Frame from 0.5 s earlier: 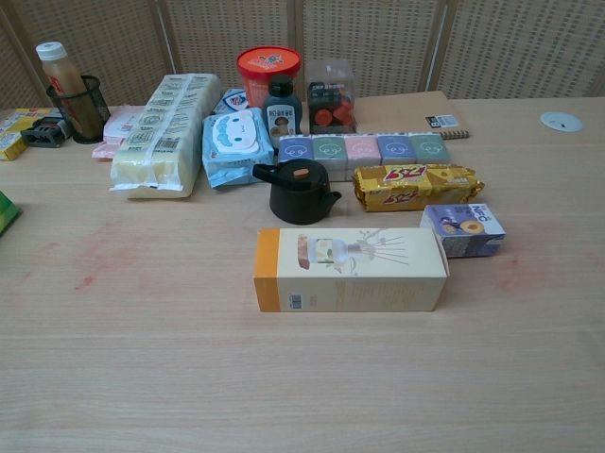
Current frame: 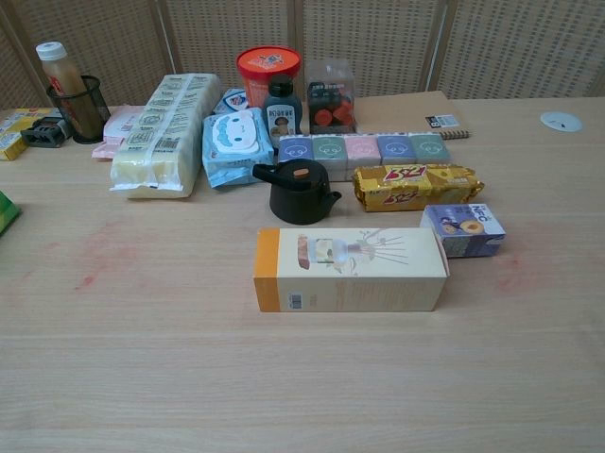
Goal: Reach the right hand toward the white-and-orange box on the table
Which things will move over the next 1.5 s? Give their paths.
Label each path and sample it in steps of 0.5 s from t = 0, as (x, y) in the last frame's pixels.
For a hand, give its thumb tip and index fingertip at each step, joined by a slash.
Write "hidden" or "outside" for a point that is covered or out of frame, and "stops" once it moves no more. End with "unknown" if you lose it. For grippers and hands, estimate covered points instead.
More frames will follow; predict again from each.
robot hand: outside outside (518, 242)/(437, 195) (440, 275)/(356, 241)

